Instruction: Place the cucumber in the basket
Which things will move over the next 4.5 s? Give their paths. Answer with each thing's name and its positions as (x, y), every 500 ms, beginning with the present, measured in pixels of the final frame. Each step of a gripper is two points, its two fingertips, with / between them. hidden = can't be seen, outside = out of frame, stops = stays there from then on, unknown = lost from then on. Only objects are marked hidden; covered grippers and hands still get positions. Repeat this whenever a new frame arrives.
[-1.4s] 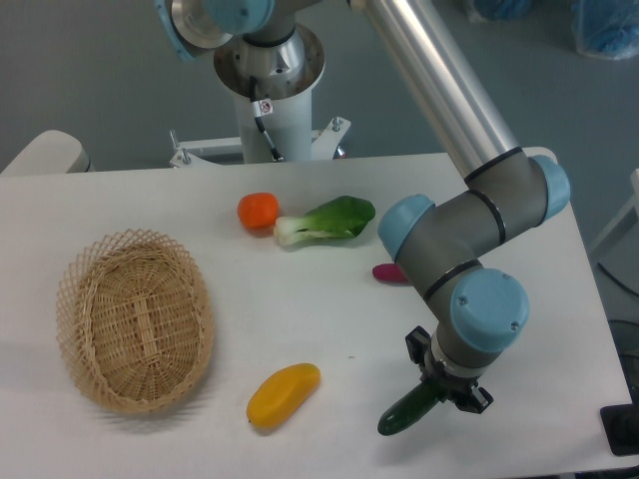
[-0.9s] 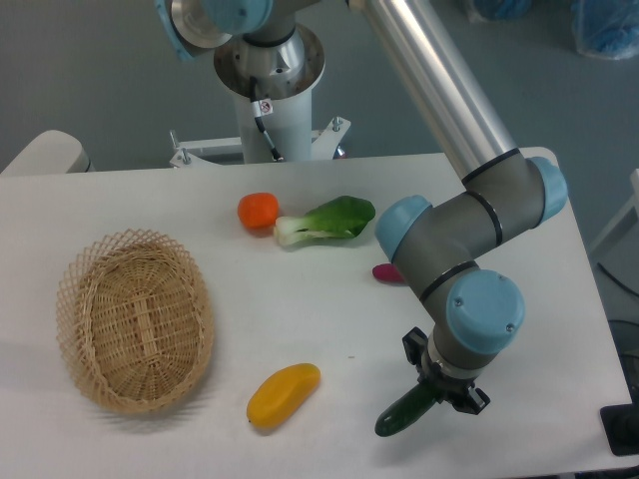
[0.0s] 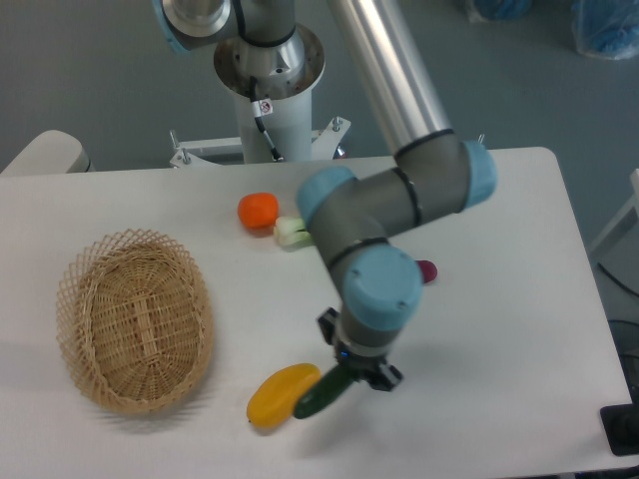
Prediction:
dark green cucumber: (343, 377) (259, 345) (184, 321) (152, 316) (153, 323) (154, 329) stops
gripper: (356, 371)/(351, 366) (286, 340)/(281, 334) (195, 314)/(190, 307) (169, 309)/(163, 303) (173, 317)/(152, 297) (183, 334)/(143, 297) (262, 365)/(217, 327) (344, 387)/(300, 344) (399, 405)/(358, 359) (422, 417)/(381, 369)

